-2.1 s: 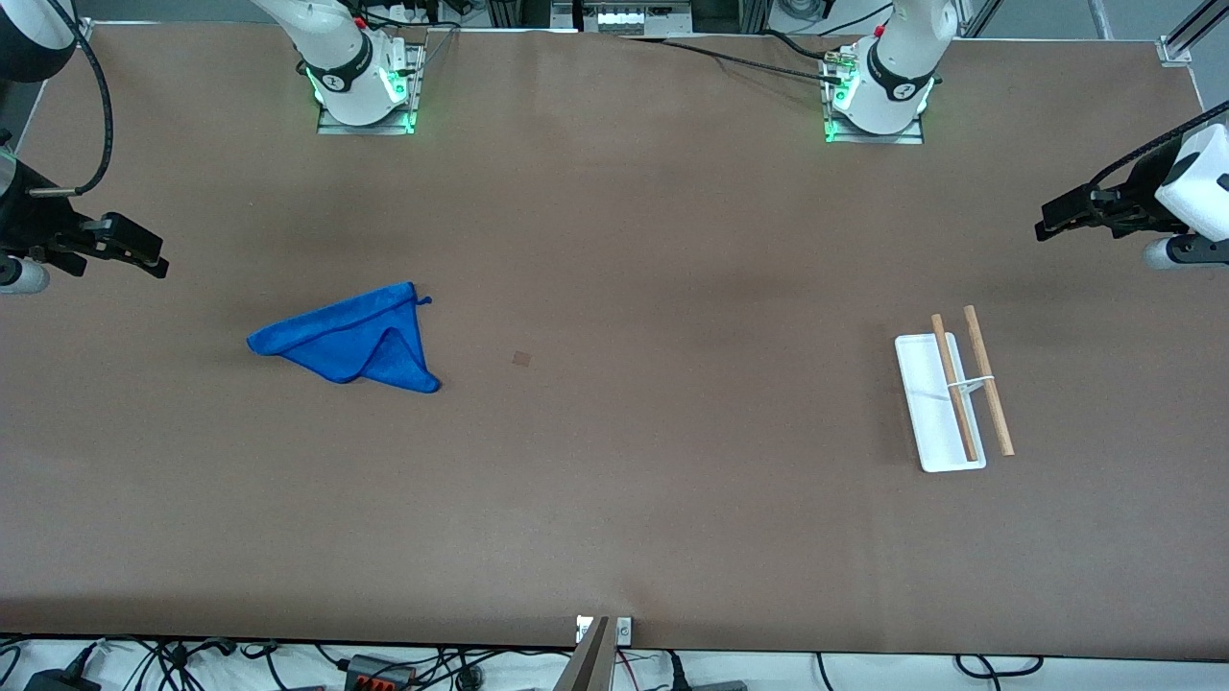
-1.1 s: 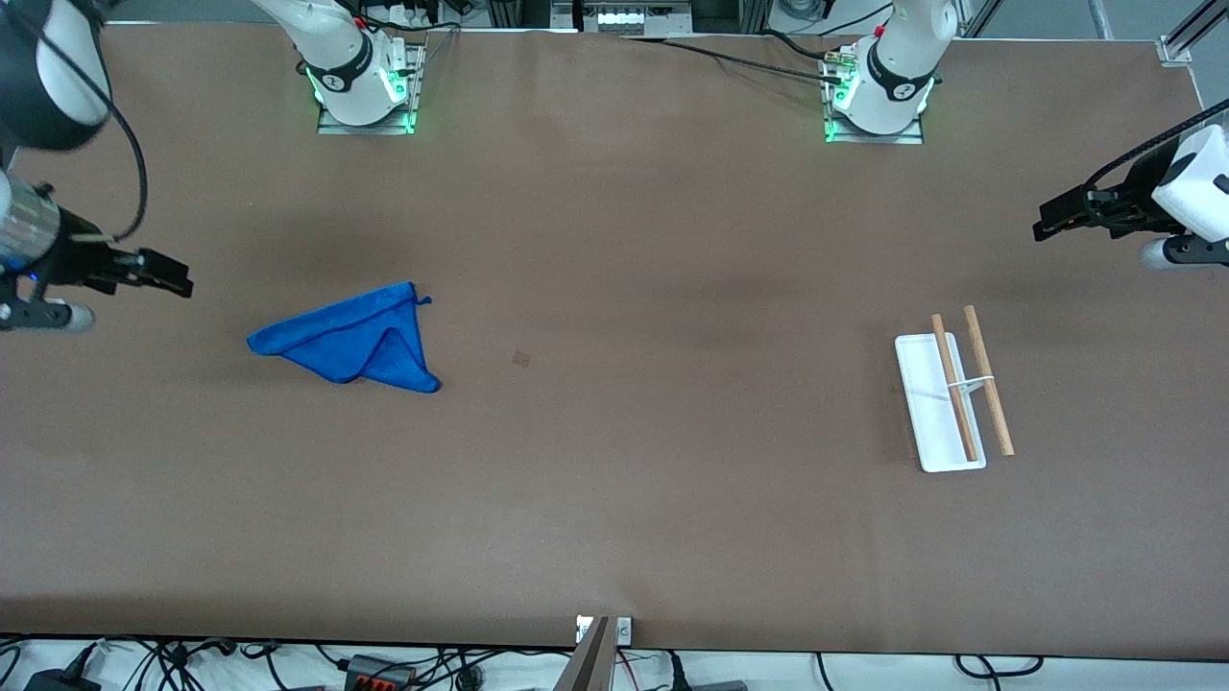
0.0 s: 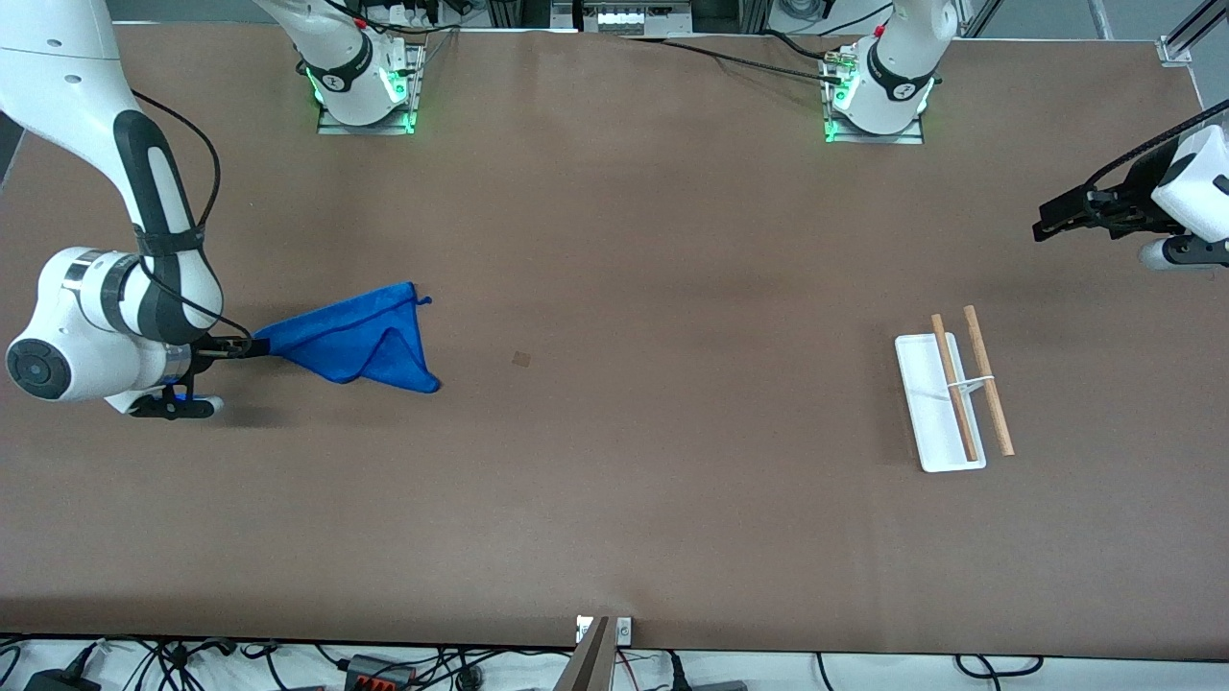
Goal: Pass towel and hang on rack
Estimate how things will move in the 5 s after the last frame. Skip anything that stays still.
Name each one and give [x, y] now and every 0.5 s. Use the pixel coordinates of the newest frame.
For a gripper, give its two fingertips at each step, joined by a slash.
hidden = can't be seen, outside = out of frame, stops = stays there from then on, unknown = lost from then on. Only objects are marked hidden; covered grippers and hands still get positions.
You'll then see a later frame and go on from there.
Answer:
blue towel: [359, 340] [359, 340] [359, 340] [359, 340] [359, 340] [358, 340] [294, 352] [366, 347] [522, 294] [616, 270] [685, 260]
robot's left gripper: [1037, 234]/[1107, 233] [1037, 234]/[1107, 233] [1039, 234]/[1109, 234] [1045, 237]/[1114, 237] [1042, 239]/[1111, 240] [1039, 242]/[1106, 243] [1039, 242]/[1106, 243] [1041, 245]/[1108, 245] [1035, 251]/[1100, 260] [1005, 265]/[1062, 291] [947, 275]/[959, 333]
robot's right gripper: [209, 342]/[260, 343] [241, 348]/[285, 342] [246, 356]/[286, 343] [254, 349]/[284, 338] [265, 344]/[277, 340] [265, 341]/[266, 341] [214, 324]/[215, 324] [342, 283]/[343, 282] [501, 235]/[503, 234] [629, 203]/[631, 202] [680, 203]/[681, 202]

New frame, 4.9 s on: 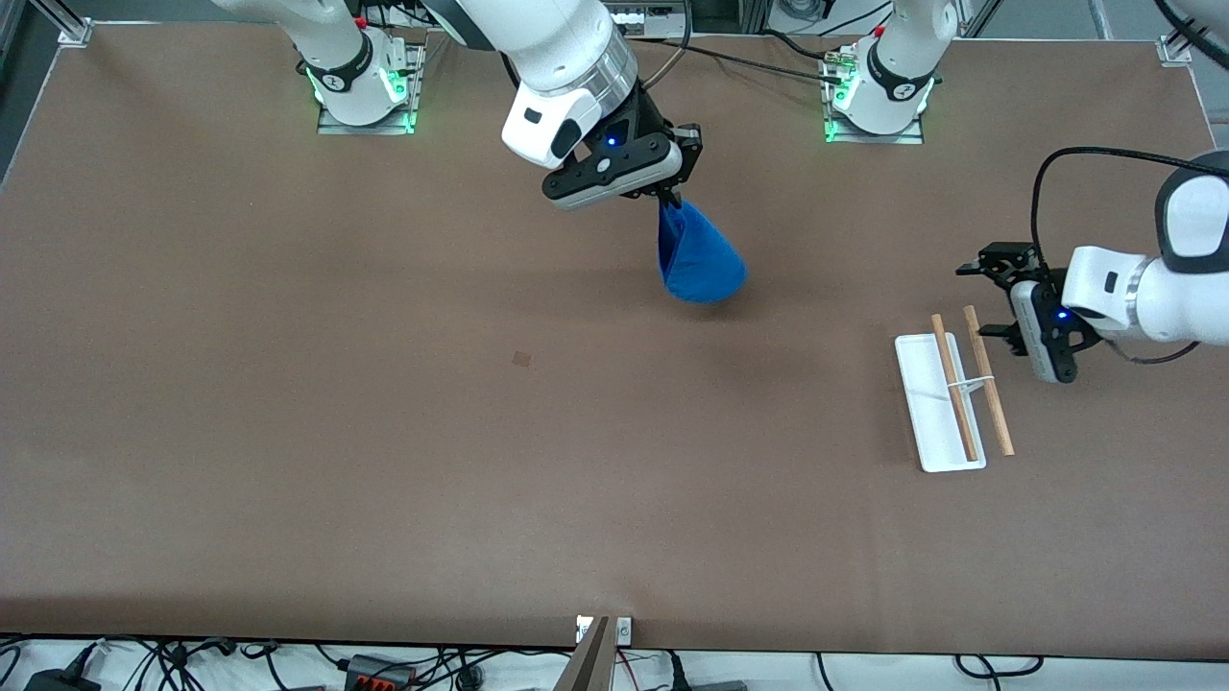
blue towel: [699, 255] [666, 265] [665, 262] [676, 256] [692, 251] [690, 251] [674, 259] [676, 259] [675, 261] [657, 332] [708, 336]
robot's left gripper: [960, 272]/[980, 327] [881, 282]/[870, 342] [788, 273]/[776, 330] [739, 266]/[733, 321] [704, 264]/[700, 317] [692, 262]/[689, 313] [677, 285]/[677, 298] [672, 292]/[672, 293] [673, 294]/[673, 295] [687, 309]/[687, 310] [769, 317]/[769, 318]
robot's right gripper: [674, 206]/[675, 205] [693, 193]/[694, 193] [693, 193]/[695, 193] [694, 193]/[695, 193] [694, 193]/[695, 193] [694, 193]/[695, 193] [694, 193]/[695, 193] [693, 193]/[695, 193] [691, 195]/[697, 193] [639, 224]/[698, 205] [595, 250]/[669, 229]

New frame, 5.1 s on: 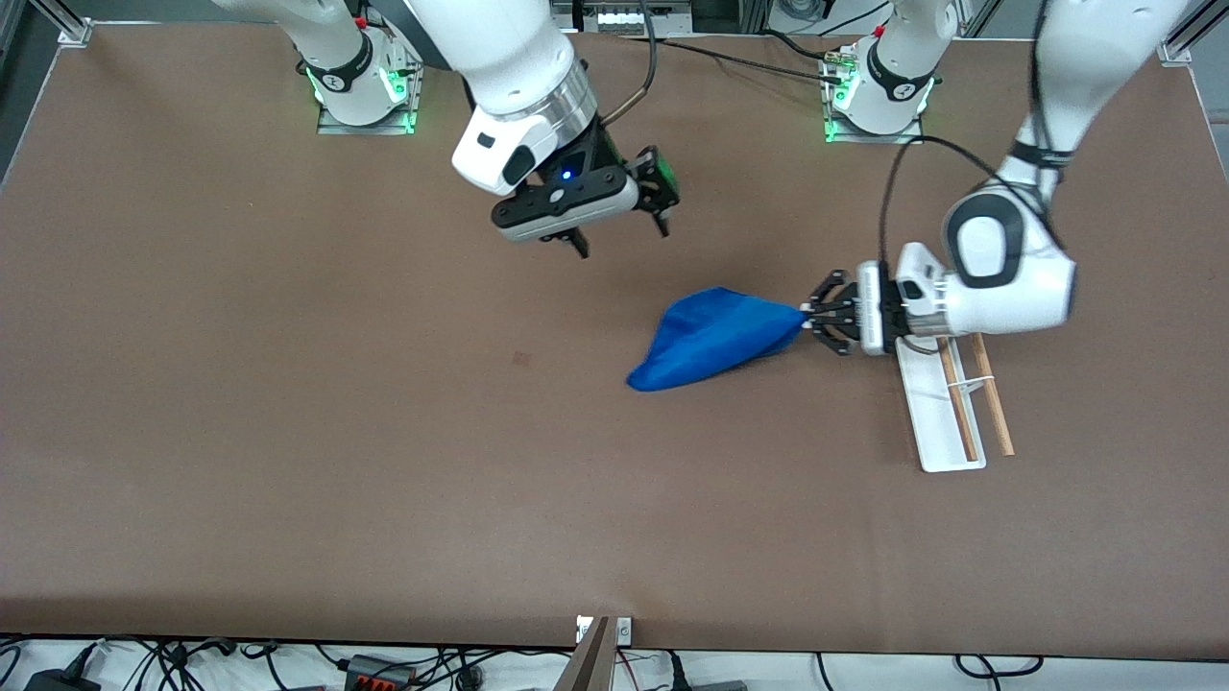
blue towel: [714, 336] [865, 344] [950, 351] [949, 357] stops
robot's left gripper: [785, 317]/[785, 318] [953, 319]/[953, 320] [1046, 340]/[1046, 341] [1040, 378]/[1040, 379] [1029, 385]/[1029, 386] [1022, 389]/[1022, 390] [1027, 376]/[1034, 403] [1058, 365]/[1072, 417] [1107, 327]/[1120, 382] [1108, 296]/[1137, 339] [1072, 290]/[1109, 329]
robot's right gripper: [583, 255]/[657, 236] [424, 338]/[495, 333] [267, 360]/[335, 370] [130, 344]/[205, 353] [65, 330]/[145, 335] [61, 300]/[138, 306] [43, 281]/[123, 286] [69, 280]/[147, 284] [84, 267]/[159, 271] [76, 250]/[152, 253] [80, 251]/[157, 253]

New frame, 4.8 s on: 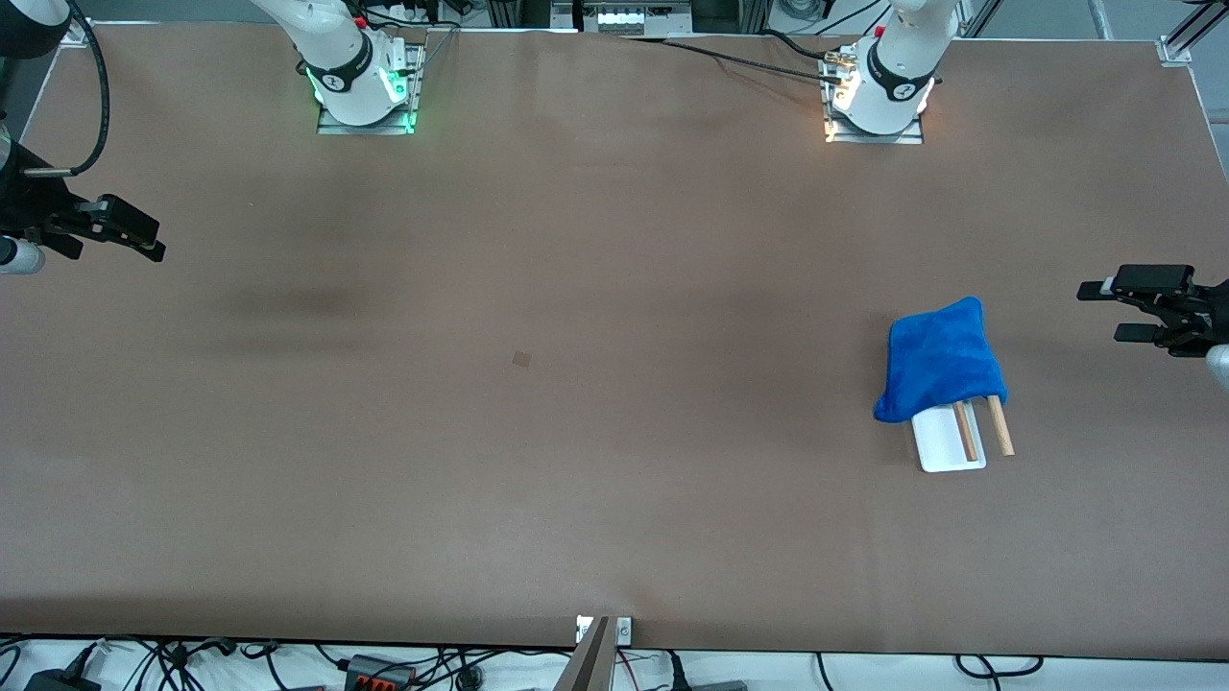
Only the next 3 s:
robot's left gripper: [1080, 292]/[1114, 331] [1049, 280]/[1093, 320] [1052, 267]/[1108, 303] [1053, 244]/[1122, 268] [1056, 221]/[1129, 227] [1056, 213]/[1129, 217] [1049, 212]/[1123, 217]

